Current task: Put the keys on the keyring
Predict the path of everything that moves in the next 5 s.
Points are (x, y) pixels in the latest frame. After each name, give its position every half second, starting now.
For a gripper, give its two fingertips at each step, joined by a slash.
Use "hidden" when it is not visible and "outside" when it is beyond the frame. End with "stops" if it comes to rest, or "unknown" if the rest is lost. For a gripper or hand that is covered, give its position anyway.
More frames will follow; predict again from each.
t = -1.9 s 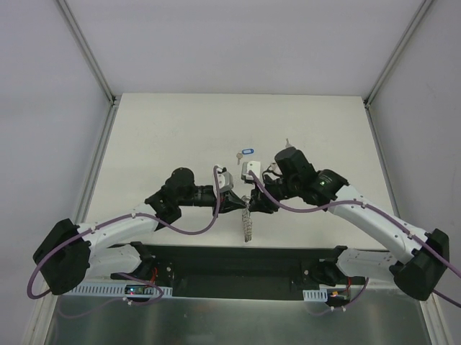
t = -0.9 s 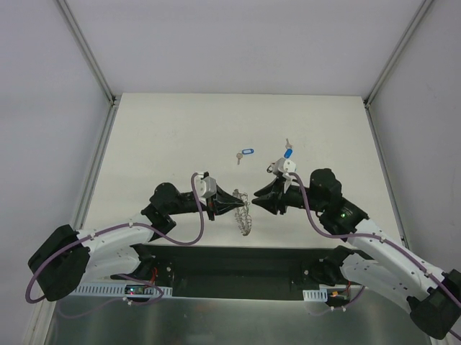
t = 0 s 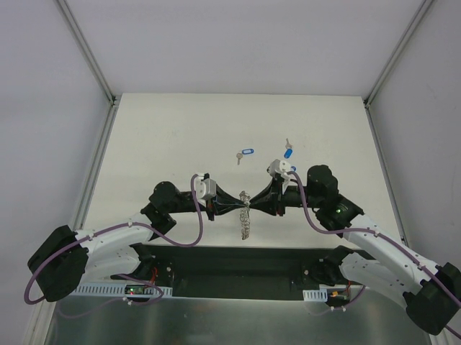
metal disc with keyrings: (245, 215) (243, 215) (240, 216) (244, 217) (249, 218) (254, 219) (254, 219) (255, 218) (256, 218) (255, 218) (251, 216)
key with green tag: hidden hidden hidden (247, 212) (253, 212) (258, 211) stops
robot's left gripper: (245, 203)/(245, 204) (245, 203)/(245, 204) (246, 203)/(246, 203) (242, 199)/(243, 206) (243, 197)/(244, 210) (249, 205)/(250, 211) (247, 201)/(250, 208) (250, 205)/(251, 212) (252, 204)/(253, 212) stops

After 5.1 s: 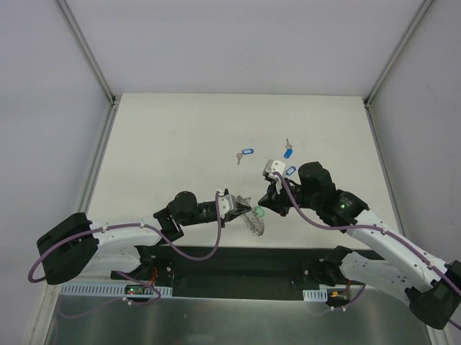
metal disc with keyrings: (251, 216) (251, 220) (249, 218) (248, 215) (246, 212) (245, 212) (243, 210) stops
key with green tag: (259, 211) (256, 213) (254, 215) (252, 212) (250, 208) (249, 208) (247, 208) (246, 208) (246, 207) (245, 204) (244, 203)
robot's left gripper: (251, 208)/(252, 208) (251, 209)/(251, 210) (250, 208)/(250, 208) (249, 207)/(249, 208) (246, 203)/(247, 204) (245, 201)/(245, 202) (244, 202)/(244, 203) (242, 201)/(242, 202) stops
robot's right gripper: (259, 202)/(259, 202) (260, 204)/(262, 200) (253, 210)/(255, 205) (251, 209)/(253, 206) (254, 205)/(254, 205) (251, 207)/(255, 202) (245, 201)/(248, 197) (245, 202)/(248, 198) (246, 200)/(246, 199) (250, 199)/(250, 199) (246, 205)/(250, 200)

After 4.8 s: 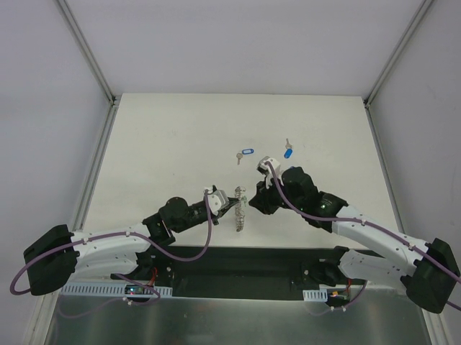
metal disc with keyrings: (240, 209) (241, 212) (241, 213) (242, 211) (239, 212) (241, 217) stops
key with green tag: (244, 202) (243, 205) (243, 204) (242, 205) (243, 206) (244, 209) (244, 210) (245, 211) stops
robot's left gripper: (239, 199)/(239, 199) (241, 201)/(241, 202) (241, 203)/(242, 204) (240, 202)/(240, 203) (239, 203)/(240, 203) (241, 205)/(241, 206) (241, 206)/(241, 207) (239, 203)/(241, 208) (240, 200)/(243, 212) (242, 204)/(243, 212) (243, 207)/(244, 209)
robot's right gripper: (249, 202)/(251, 200) (245, 206)/(248, 202) (246, 204)/(247, 202) (248, 202)/(248, 202) (247, 204)/(248, 202) (247, 208)/(250, 202) (246, 210)/(246, 209) stops

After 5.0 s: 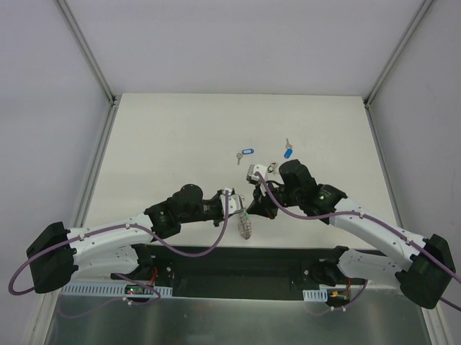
metal disc with keyrings: (243, 217) (241, 217) (236, 215) (236, 215) (237, 220) (235, 220) (233, 219) (232, 218) (232, 213) (225, 194) (214, 168)
robot's left gripper: (244, 207)/(244, 209) (241, 207)/(241, 207) (237, 205)/(237, 206) (237, 205)/(237, 206) (238, 210)/(238, 211) (239, 211)/(239, 212) (235, 209)/(235, 209) (232, 207)/(232, 208) (232, 203)/(233, 204) (231, 201)/(231, 202) (212, 162)/(213, 163)
robot's right gripper: (247, 211)/(247, 211) (248, 209)/(248, 209) (246, 208)/(246, 208) (245, 212)/(247, 206) (243, 213)/(244, 208) (241, 213)/(241, 211) (239, 211)/(239, 211) (238, 210)/(238, 210) (241, 213)/(241, 213) (247, 203)/(249, 199) (256, 195)/(272, 181)

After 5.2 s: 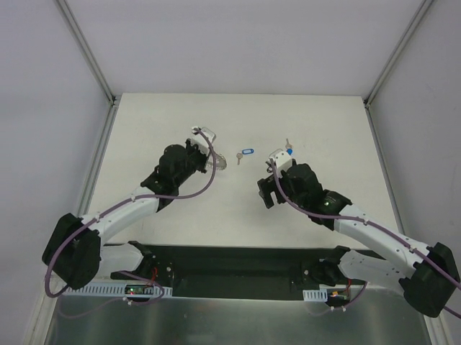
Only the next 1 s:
metal disc with keyrings: (210, 159) (212, 170) (211, 178)
robot's left gripper: (212, 147)/(213, 148) (205, 165)/(206, 166) (178, 165)/(202, 170)
robot's right gripper: (260, 192)/(280, 179) (271, 192)/(292, 181) (282, 190)/(307, 183)

